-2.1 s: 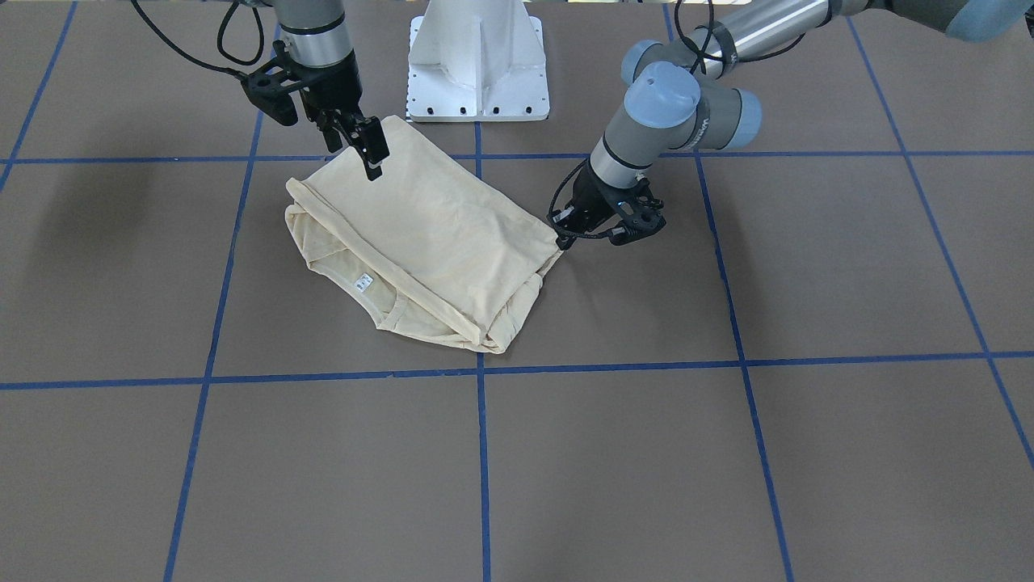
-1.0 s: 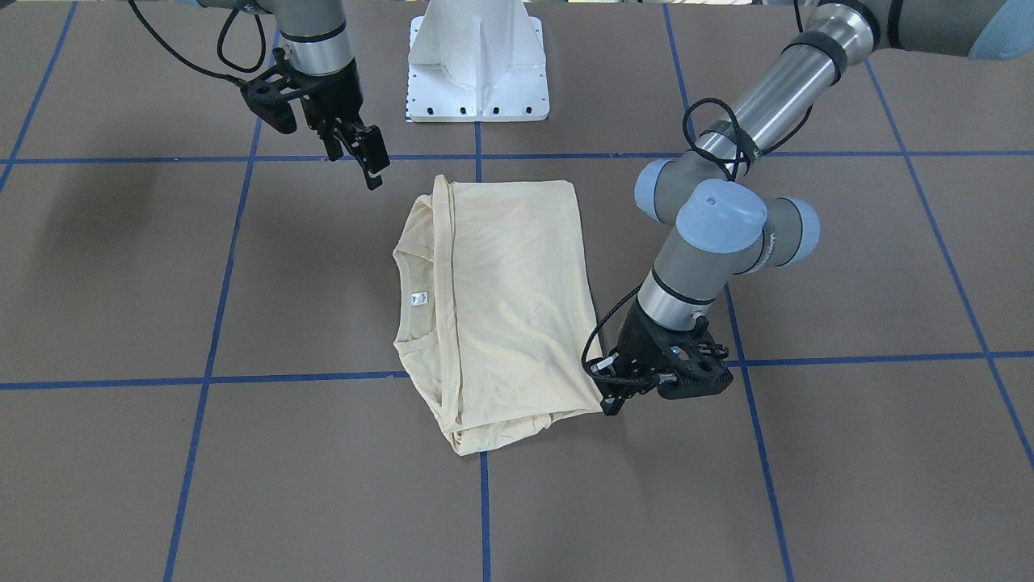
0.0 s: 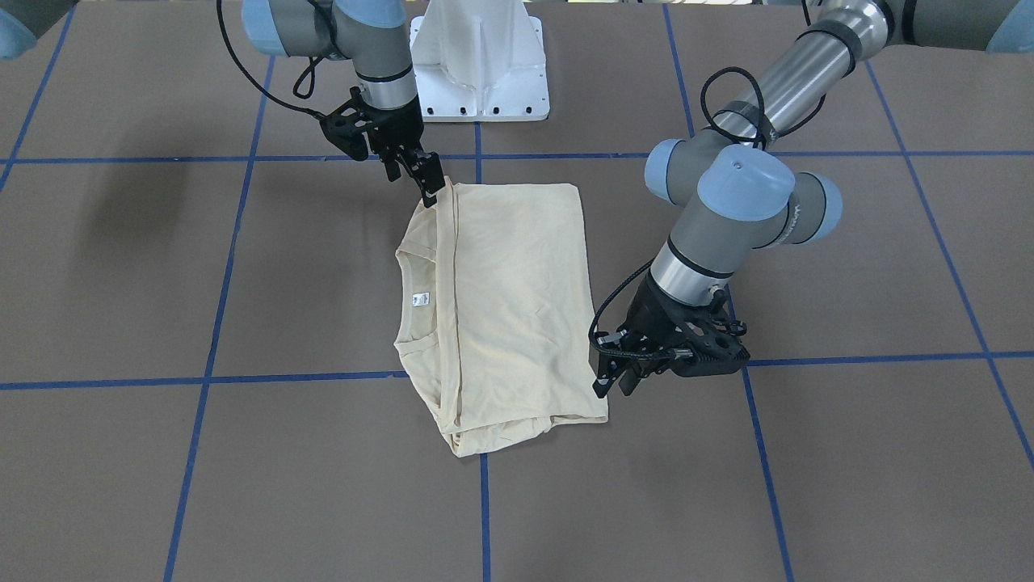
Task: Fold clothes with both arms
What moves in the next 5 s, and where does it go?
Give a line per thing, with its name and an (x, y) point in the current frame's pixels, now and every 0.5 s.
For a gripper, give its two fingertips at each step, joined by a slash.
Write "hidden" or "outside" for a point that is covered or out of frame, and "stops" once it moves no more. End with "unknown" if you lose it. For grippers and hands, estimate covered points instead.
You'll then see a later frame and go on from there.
robot's left gripper: (622, 393)/(597, 395) (625, 391)/(600, 393) (625, 390)/(600, 392) (626, 390)/(601, 392) (627, 388)/(603, 391) (633, 314)/(612, 317) (600, 227)/(585, 233) (574, 176)/(561, 183) (558, 168)/(545, 175) stops
robot's right gripper: (429, 205)/(396, 181) (440, 209)/(412, 185) (450, 215)/(423, 192) (447, 217)/(426, 198) (439, 207)/(437, 205) (434, 193)/(433, 192) (427, 191)/(426, 190) stops

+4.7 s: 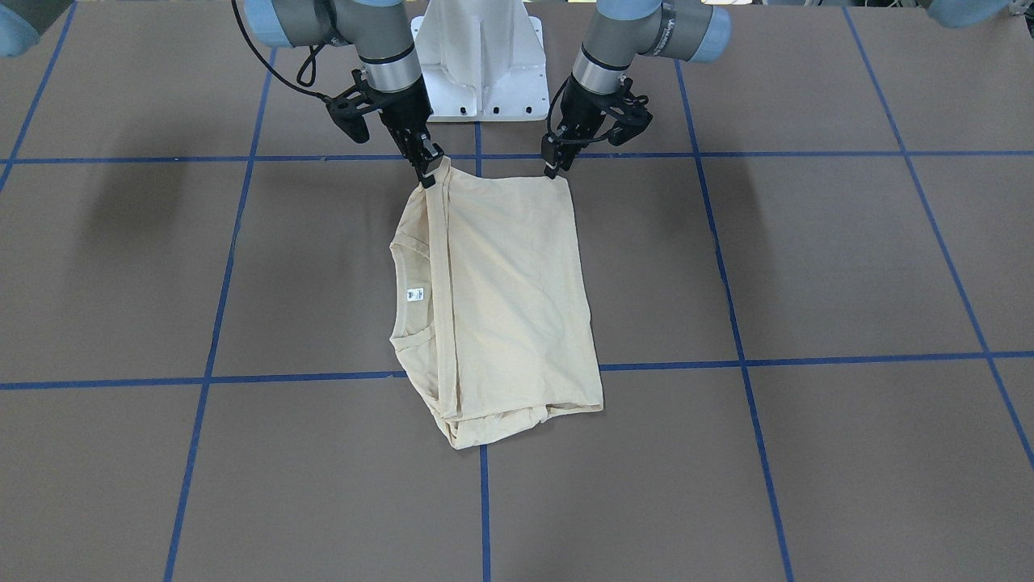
cream folded t-shirt: (494, 304) (494, 304) (494, 304) (493, 302) (489, 294) (485, 285) (482, 281) (482, 299) (483, 317) stops
robot's left gripper: (562, 171)/(548, 179) (563, 173)/(550, 180) (563, 176)/(552, 183) (558, 179)/(558, 179) (559, 157)/(559, 157) (567, 133)/(567, 133) (582, 211)/(582, 211) (584, 269)/(584, 269) (589, 336)/(588, 337) (635, 394)/(612, 406) (674, 399)/(647, 405)
robot's right gripper: (428, 186)/(427, 185) (428, 186)/(427, 185) (428, 186)/(427, 185) (429, 186)/(427, 185) (423, 165)/(422, 164) (407, 141)/(406, 140) (399, 214)/(397, 213) (415, 287)/(414, 285) (415, 345)/(413, 342) (416, 413)/(386, 386) (360, 436)/(315, 398)

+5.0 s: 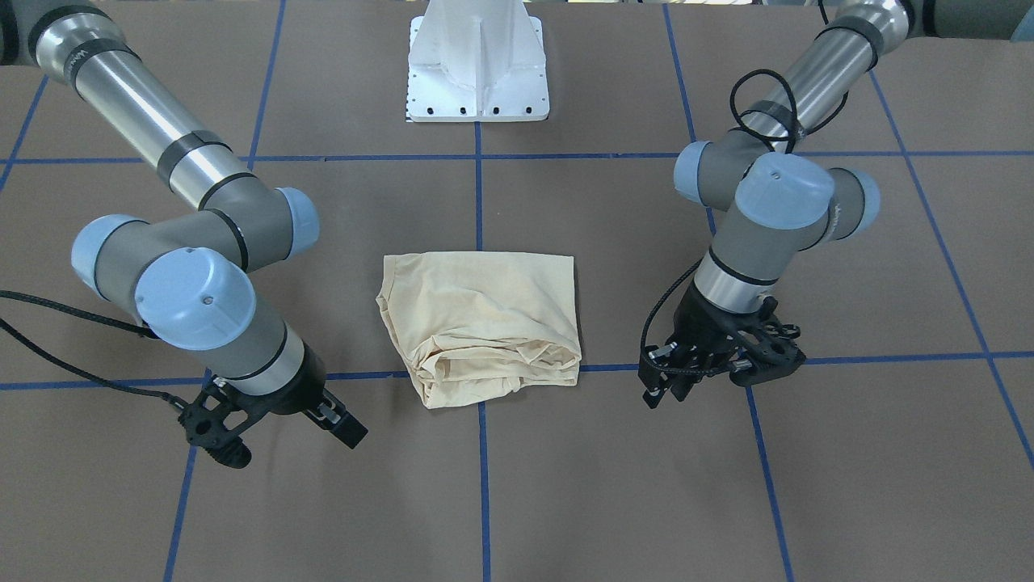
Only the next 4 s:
robot's left gripper: (675, 399)/(649, 405) (820, 372)/(789, 366) outside/(1001, 312) outside outside stops
robot's right gripper: (359, 436)/(314, 398) (202, 424)/(146, 402) outside outside outside outside outside outside outside

